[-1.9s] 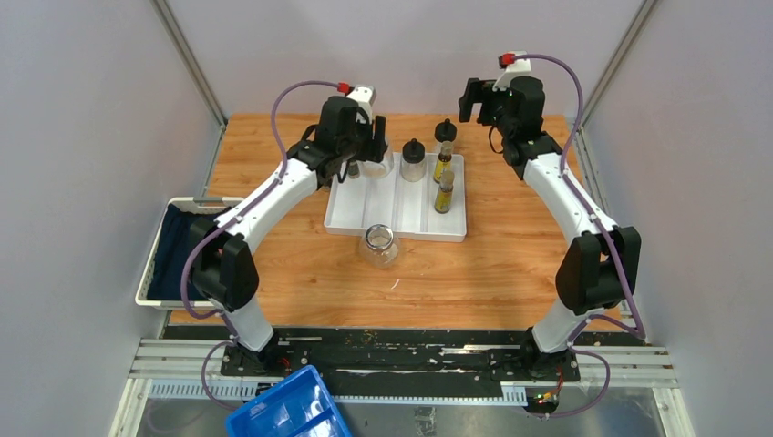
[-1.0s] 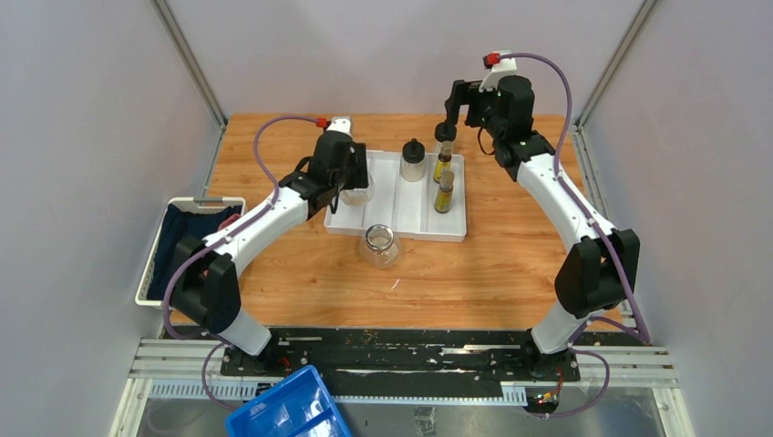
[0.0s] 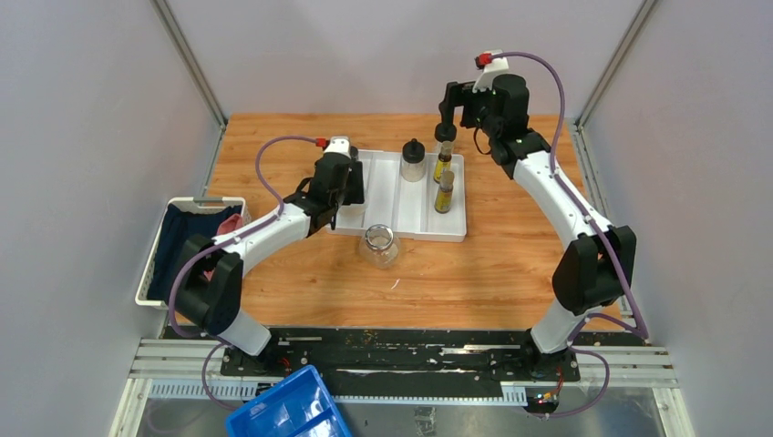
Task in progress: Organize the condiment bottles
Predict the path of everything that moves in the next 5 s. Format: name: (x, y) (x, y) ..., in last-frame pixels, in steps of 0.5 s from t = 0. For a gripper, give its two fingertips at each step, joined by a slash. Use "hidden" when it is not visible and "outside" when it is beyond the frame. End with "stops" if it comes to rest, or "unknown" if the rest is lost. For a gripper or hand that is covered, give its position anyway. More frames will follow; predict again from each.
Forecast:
robot's left gripper: (338, 187)/(360, 187) (337, 191)/(359, 192) (336, 195)/(357, 196) (332, 201)/(356, 201) (332, 201)/(359, 202) (334, 196)/(357, 196) (337, 189)/(359, 196) (339, 187)/(359, 197) (341, 189)/(360, 201) (338, 189)/(358, 200) (331, 187)/(356, 200)
robot's right gripper: (439, 106)/(473, 99) (437, 107)/(470, 101) (432, 109)/(465, 101) (421, 106)/(454, 96) (415, 112)/(447, 100) (413, 114)/(445, 103) (413, 115)/(445, 103) (412, 117)/(444, 106) (407, 113)/(439, 100) stops

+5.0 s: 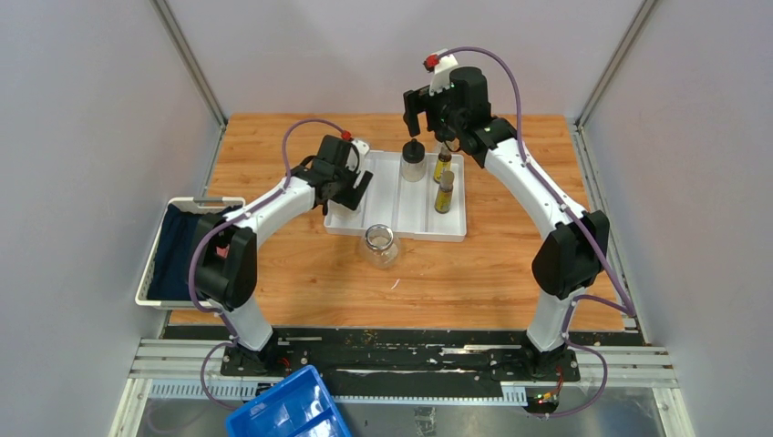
robot's left gripper: (330, 187)/(356, 200) (327, 188)/(356, 202) (314, 155)/(351, 158) (300, 160)/(336, 157) (301, 164)/(337, 159) (304, 167)/(339, 163) (303, 173)/(337, 169) stops
robot's right gripper: (404, 118)/(435, 104) (404, 118)/(435, 104) (392, 108)/(422, 94) (361, 141)/(385, 125) (345, 159)/(366, 142) (341, 164)/(360, 147) (338, 164)/(355, 147) (342, 160)/(357, 146) (348, 155)/(357, 147) stops

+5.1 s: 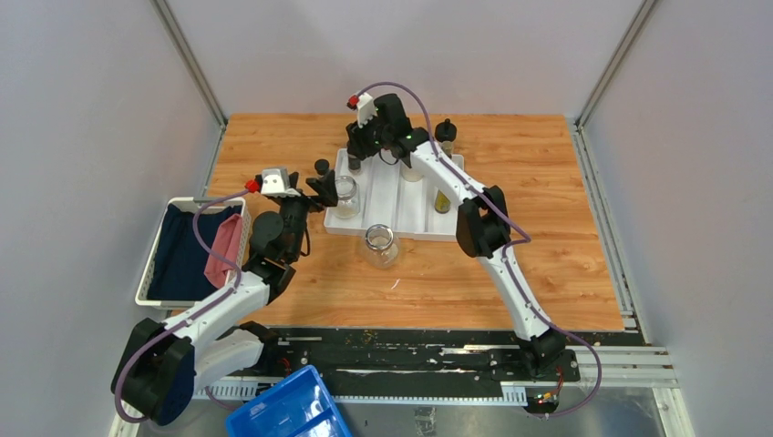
small black-capped pepper shaker: (354, 157) (362, 151) (376, 156) (384, 154) (384, 150) (383, 152) (383, 156) (383, 156) (383, 156) (383, 156) hidden
robot's left gripper: (299, 172)/(332, 170) (294, 172)/(328, 169) (295, 173)/(329, 170) (295, 173)/(329, 170) (295, 174)/(329, 170) (296, 174)/(330, 170) (295, 174)/(330, 170) (295, 174)/(330, 170) (294, 172)/(328, 169) (292, 172)/(326, 168) (281, 168)/(314, 163)
robot's right gripper: (349, 151)/(358, 143) (351, 135)/(360, 126) (367, 144)/(377, 135) (377, 147)/(387, 139) (376, 142)/(387, 135) (377, 145)/(387, 138) (378, 150)/(388, 143) (377, 150)/(391, 142) (373, 153)/(389, 143) (361, 136)/(378, 122) (347, 168)/(360, 146)

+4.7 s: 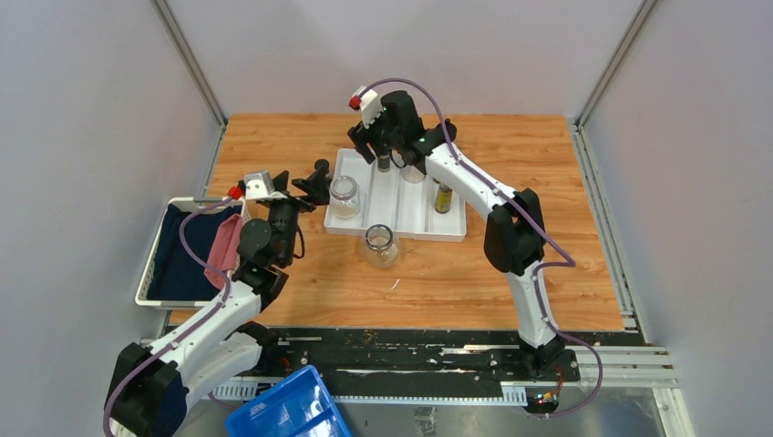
glass jar with white powder: (344, 198) (344, 198) (344, 198) (344, 198) (344, 196) (344, 193) (348, 179) (352, 171) stops
robot's right gripper: (356, 150)/(372, 133) (344, 186)/(355, 161) (339, 205)/(348, 182) (334, 200)/(343, 176) (335, 200)/(343, 179) (336, 193)/(343, 175) (341, 176)/(351, 158) (346, 167)/(356, 149) (345, 166)/(354, 149) (344, 166)/(354, 148) (339, 159)/(351, 138)

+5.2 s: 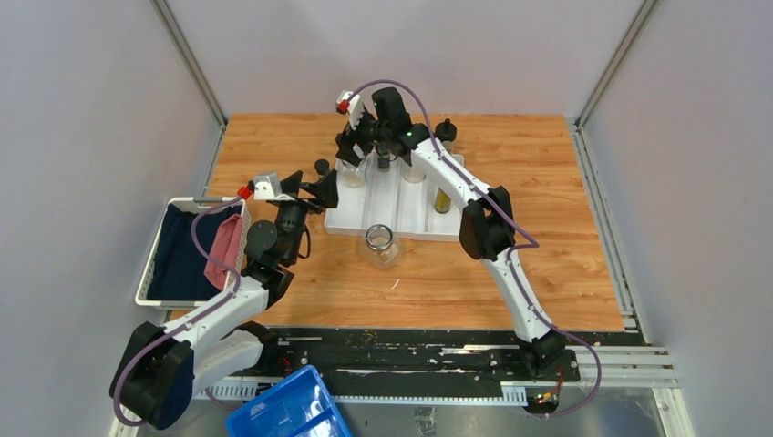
small black-capped brown spice shaker: (324, 175) (324, 175) (324, 175) (324, 175) (324, 175) (324, 175) (324, 175) (324, 164) (339, 158) (368, 170) (382, 179)
robot's left gripper: (303, 171)/(334, 169) (307, 149)/(340, 142) (314, 164)/(344, 154) (308, 173)/(338, 162) (309, 171)/(333, 162) (314, 170)/(331, 164) (319, 168)/(329, 164) (311, 152)/(322, 149) (333, 148)/(346, 146) (369, 160)/(381, 159) (380, 171)/(392, 171)
robot's right gripper: (337, 156)/(349, 134) (356, 138)/(376, 113) (389, 113)/(418, 90) (390, 115)/(419, 92) (389, 115)/(419, 91) (391, 119)/(421, 96) (394, 119)/(424, 97) (398, 113)/(430, 92) (413, 114)/(447, 97) (448, 107)/(483, 98) (454, 105)/(489, 98)

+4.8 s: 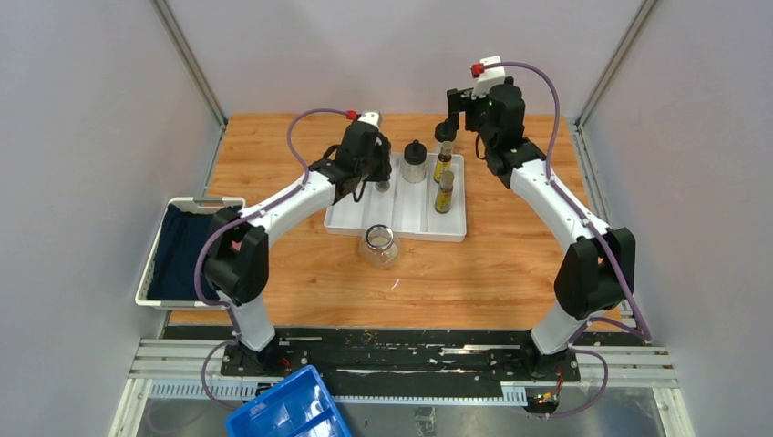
robot's right gripper: (452, 106)/(488, 98) (454, 105)/(489, 97) (454, 104)/(488, 97) (446, 107)/(478, 100) (439, 116)/(470, 111) (436, 120)/(467, 115) (433, 122)/(463, 118) (431, 127)/(461, 122) stops

